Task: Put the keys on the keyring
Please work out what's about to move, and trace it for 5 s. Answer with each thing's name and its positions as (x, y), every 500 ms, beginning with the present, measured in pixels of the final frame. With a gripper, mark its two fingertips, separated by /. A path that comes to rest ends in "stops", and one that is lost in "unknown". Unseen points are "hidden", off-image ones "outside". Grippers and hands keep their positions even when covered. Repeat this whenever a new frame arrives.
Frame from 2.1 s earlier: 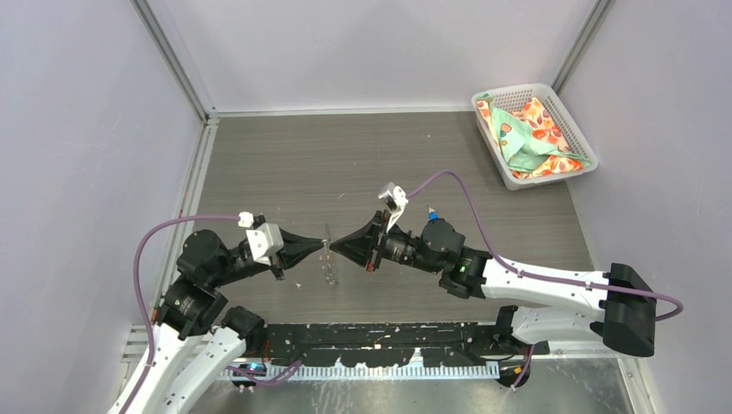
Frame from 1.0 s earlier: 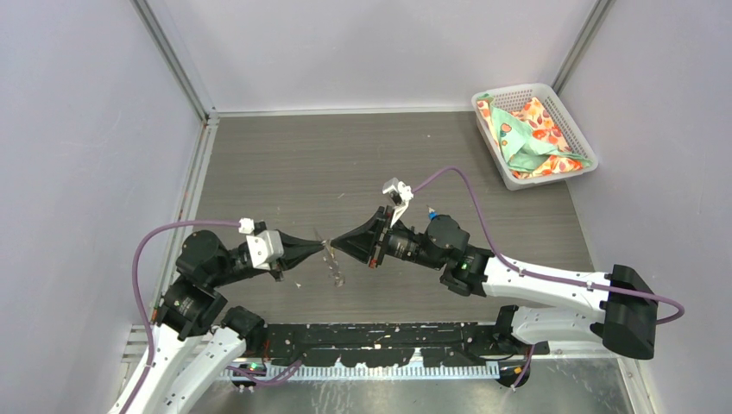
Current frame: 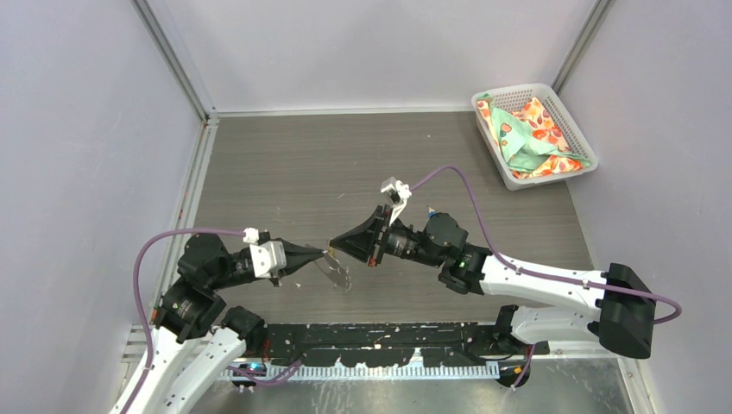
metal plate with keyrings: (331, 266) (328, 258) (327, 249) (332, 248) (338, 247) (332, 273) (328, 281) (330, 282) (335, 277) (343, 256) (349, 239)
key with yellow tag: (332, 250) (332, 248) (333, 245) (348, 238) (362, 231) (370, 234) stops
robot's left gripper: (324, 251)/(324, 251) (321, 240)/(321, 241) (321, 237)/(322, 238) (323, 230)/(324, 231) (327, 219)/(327, 220) (322, 249)/(322, 250) (318, 264)/(318, 265) (324, 265)/(324, 266) (325, 267)/(325, 268) (328, 253)/(328, 254) (336, 229)/(336, 230)
robot's right gripper: (331, 241)/(331, 241) (340, 240)/(340, 240) (334, 234)/(334, 234) (338, 222)/(338, 222) (359, 217)/(359, 217) (374, 222)/(374, 222) (365, 224)/(365, 224) stops

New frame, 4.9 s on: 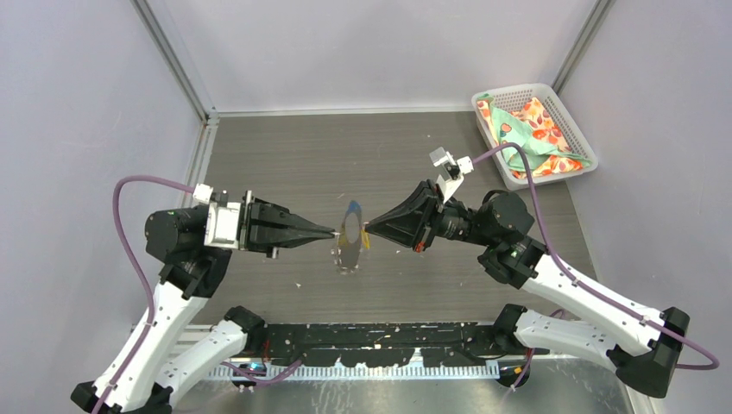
metal plate with keyrings: (349, 238) (347, 249) (344, 259) (348, 244) (347, 233) (341, 232) (331, 241) (340, 243) stops
key with yellow tag: (366, 238) (365, 232) (364, 227) (357, 226) (351, 227) stops
robot's left gripper: (335, 230)/(335, 230) (338, 223)/(338, 224) (342, 228)/(342, 229) (342, 223)/(342, 224) (343, 209)/(343, 210) (341, 213)/(341, 213) (340, 220)/(340, 221) (340, 227)/(340, 228) stops
robot's right gripper: (366, 225)/(366, 225) (368, 222)/(368, 222) (365, 213)/(365, 213) (358, 212)/(358, 212) (351, 217)/(351, 217) stops

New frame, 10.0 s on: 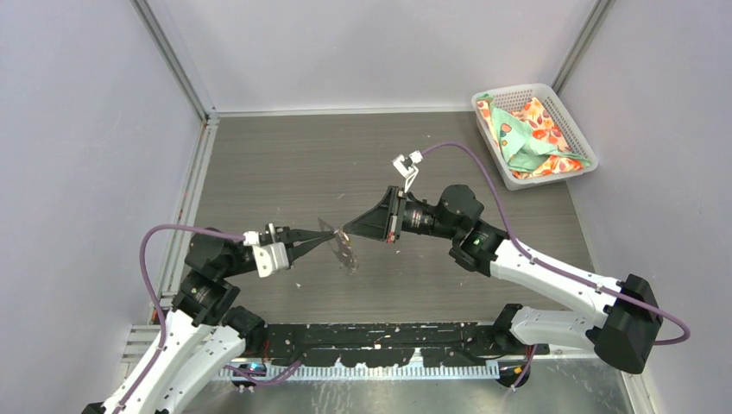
metal plate with keyrings: (340, 245) (339, 244) (337, 244) (340, 243) (341, 243) (342, 245) (344, 247) (349, 250) (353, 253) (342, 253) (332, 253)
key with yellow tag: (344, 237) (345, 237) (345, 237) (346, 238) (347, 239) (348, 243) (347, 245) (337, 247) (328, 248) (334, 250) (341, 252)
robot's right gripper: (344, 228)/(344, 228) (343, 229)/(343, 229) (342, 229)/(342, 229) (342, 230)/(342, 230) (341, 231)/(341, 231) (341, 234)/(341, 234) (341, 236)/(341, 236) (339, 233)/(339, 233) (336, 239)/(336, 239) (340, 243)/(340, 243) (346, 239)/(346, 239)

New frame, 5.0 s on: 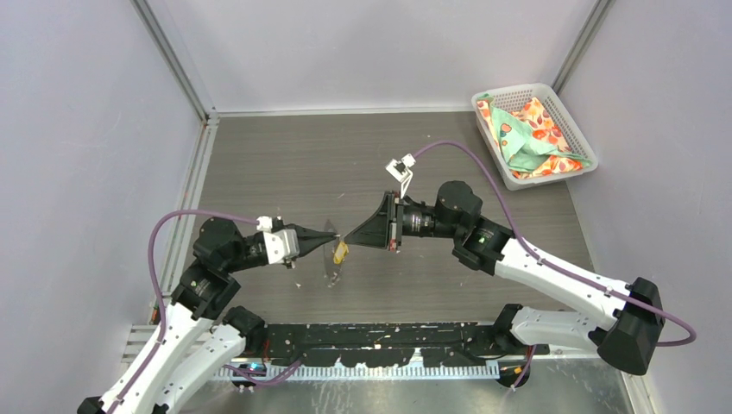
metal plate with keyrings: (332, 253) (341, 257) (351, 256) (347, 276) (343, 266) (337, 256) (326, 250) (331, 256) (343, 276) (348, 291) (348, 289)
key with yellow tag: (340, 252) (358, 255) (370, 255) (380, 252) (381, 252) (385, 256) (395, 265) stops
robot's left gripper: (336, 234)/(336, 235) (339, 239)/(339, 239) (339, 247)/(339, 248) (334, 262)/(334, 263) (331, 257)/(331, 257) (324, 258)/(323, 258) (315, 246)/(315, 247) (324, 251)/(325, 252) (331, 257)/(331, 257) stops
robot's right gripper: (346, 239)/(346, 239) (365, 240)/(365, 240) (377, 244)/(377, 244) (381, 244)/(381, 244) (382, 244)/(382, 244) (388, 251)/(388, 251) (386, 259)/(390, 257) (358, 238)/(372, 224) (339, 241)/(341, 229) (339, 258)/(340, 246) (335, 259)/(335, 259)

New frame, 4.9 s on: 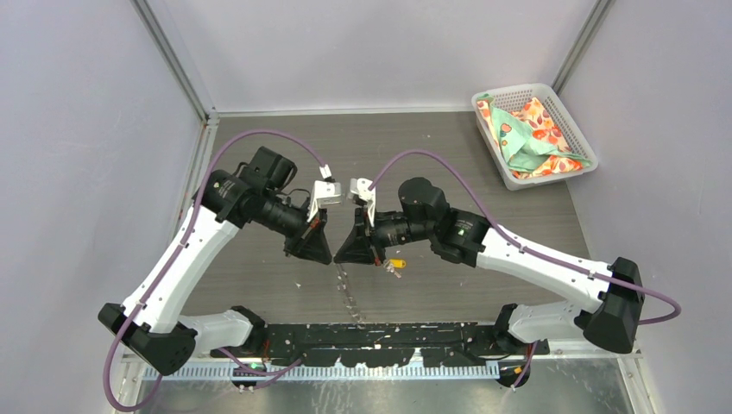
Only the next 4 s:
metal plate with keyrings: (348, 291) (350, 282) (351, 274) (351, 267) (350, 263) (344, 269) (340, 270) stops
robot's left gripper: (331, 261)/(331, 261) (329, 256)/(328, 271) (330, 242)/(332, 265) (335, 234)/(337, 253) (338, 239)/(339, 248) (333, 250)/(333, 250) stops
robot's right gripper: (335, 259)/(335, 259) (340, 247)/(340, 247) (339, 236)/(339, 236) (337, 238)/(337, 238) (336, 240)/(336, 240) (332, 249)/(332, 248) (345, 238)/(347, 222) (347, 249)/(347, 239) (340, 249)/(340, 238)

